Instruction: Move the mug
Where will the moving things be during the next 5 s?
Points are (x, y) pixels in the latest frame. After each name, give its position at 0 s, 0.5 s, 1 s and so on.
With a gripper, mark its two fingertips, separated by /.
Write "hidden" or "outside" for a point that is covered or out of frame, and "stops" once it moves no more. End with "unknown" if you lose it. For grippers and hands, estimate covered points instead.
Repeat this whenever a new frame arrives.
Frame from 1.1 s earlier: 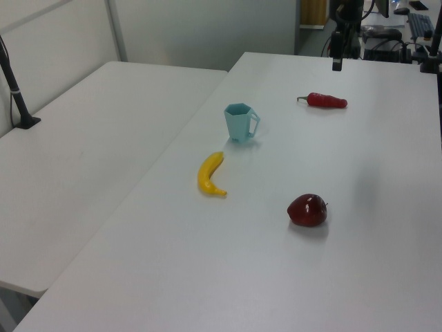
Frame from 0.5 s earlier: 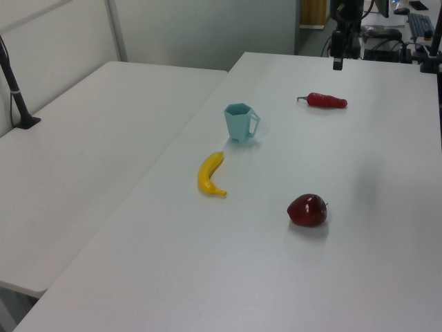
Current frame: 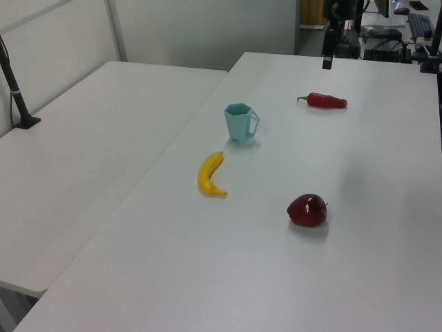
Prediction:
light blue mug: (240, 122) (240, 122) (240, 122) (240, 122) (240, 122) (246, 116) (274, 104) (308, 122) (314, 129) (316, 134) (318, 136)
gripper: (333, 55)/(326, 68) (297, 74)/(289, 88) (270, 102)/(260, 116) (262, 117)/(251, 130) (257, 124)/(253, 128) (255, 115)/(252, 119) (288, 103)/(285, 107) (329, 124)/(326, 128) (332, 130)/(329, 134) (334, 134)/(330, 139) (346, 127)/(336, 142)

